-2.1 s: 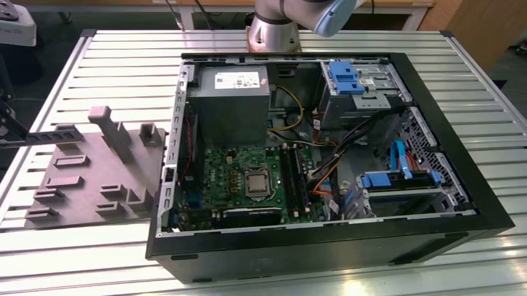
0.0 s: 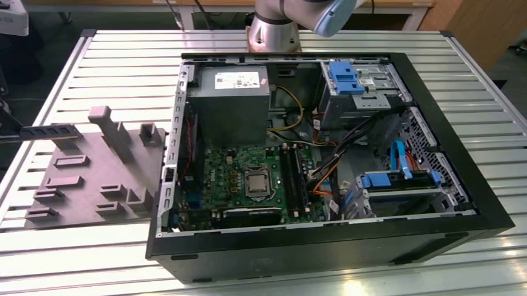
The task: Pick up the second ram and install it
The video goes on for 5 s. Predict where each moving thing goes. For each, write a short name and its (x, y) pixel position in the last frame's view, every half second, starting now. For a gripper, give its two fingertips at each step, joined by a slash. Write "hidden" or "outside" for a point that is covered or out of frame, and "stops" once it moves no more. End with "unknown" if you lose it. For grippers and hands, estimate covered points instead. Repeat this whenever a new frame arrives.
RAM stick: (29, 134) (27, 132) (25, 131) (23, 130) (21, 128) (19, 127) (18, 125) (16, 124) (14, 122) stops
gripper: (14, 138)/(13, 139) (12, 137)/(12, 138) (11, 135)/(10, 136) (9, 134)/(9, 135) (7, 133)/(7, 134) (6, 131)/(5, 132) (4, 130)/(3, 131) (2, 128)/(1, 129) outside outside outside

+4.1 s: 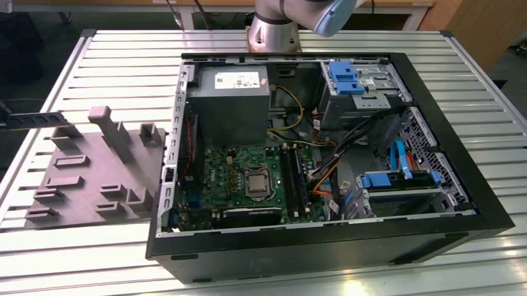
RAM stick: (14, 122) (13, 121) (12, 120) (11, 118) (11, 118) (13, 118) (15, 118) (18, 118) (20, 118) (23, 118) (25, 118)
gripper: outside outside outside outside outside outside outside (3, 122)/(2, 123) (6, 122)/(5, 123) (8, 122)/(8, 123) (11, 122)/(10, 123)

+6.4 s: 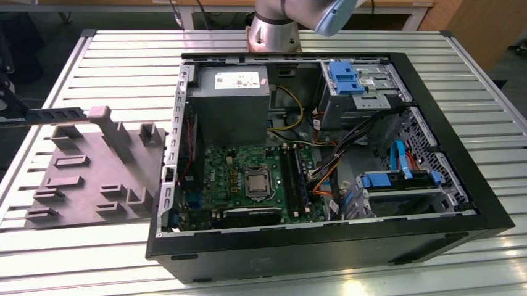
RAM stick: (30, 118) (32, 118) (35, 117) (38, 117) (41, 117) (44, 117) (48, 117) (51, 117) (55, 117) (58, 116) (62, 116)
gripper: (19, 121)/(18, 122) (21, 121)/(21, 122) (24, 121)/(24, 122) (27, 121)/(27, 122) (30, 121)/(30, 122) (32, 121)/(32, 122) (35, 121)/(35, 122) (38, 121)/(38, 121) (43, 120)/(42, 121) (47, 120)/(47, 121) (51, 120)/(51, 121)

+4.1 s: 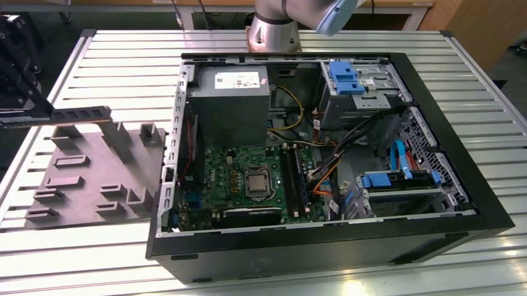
RAM stick: (55, 117) (59, 116) (63, 116) (67, 116) (71, 116) (75, 116) (79, 116) (83, 116) (87, 115) (91, 115) (95, 115)
gripper: (44, 120)/(43, 121) (48, 120)/(47, 121) (52, 120)/(52, 121) (57, 120)/(56, 121) (61, 120)/(61, 120) (65, 119)/(65, 120) (69, 119)/(69, 120) (73, 119)/(73, 120) (78, 119)/(77, 120) (82, 119)/(82, 120) (86, 118)/(86, 119)

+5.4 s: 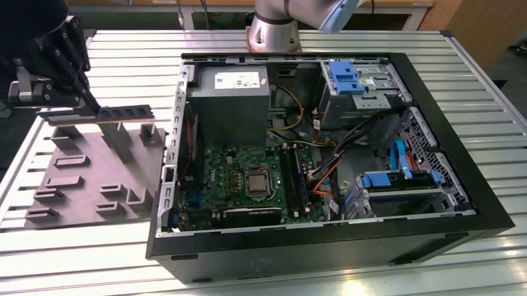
RAM stick: (98, 115) (103, 115) (107, 114) (112, 114) (116, 114) (121, 114) (126, 114) (131, 114) (135, 113) (140, 113) (144, 113)
gripper: (90, 118)/(90, 119) (95, 118)/(95, 119) (100, 118)/(99, 119) (104, 118)/(104, 119) (109, 117)/(109, 118) (114, 117)/(114, 118) (119, 117)/(119, 118) (124, 117)/(124, 118) (130, 117)/(130, 117) (135, 116)/(135, 117) (139, 116)/(139, 117)

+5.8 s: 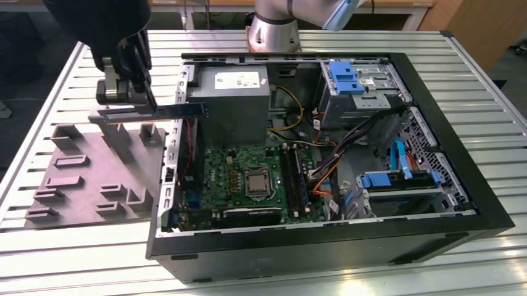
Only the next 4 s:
RAM stick: (152, 113) (156, 113) (160, 113) (164, 113) (168, 113) (173, 112) (178, 112) (182, 112) (186, 112)
gripper: (147, 116)/(147, 117) (152, 116)/(152, 116) (156, 115)/(156, 116) (160, 115)/(160, 116) (163, 115)/(163, 116) (167, 115)/(167, 116) (172, 115)/(172, 116) (177, 115)/(177, 115) (183, 114)/(182, 115)

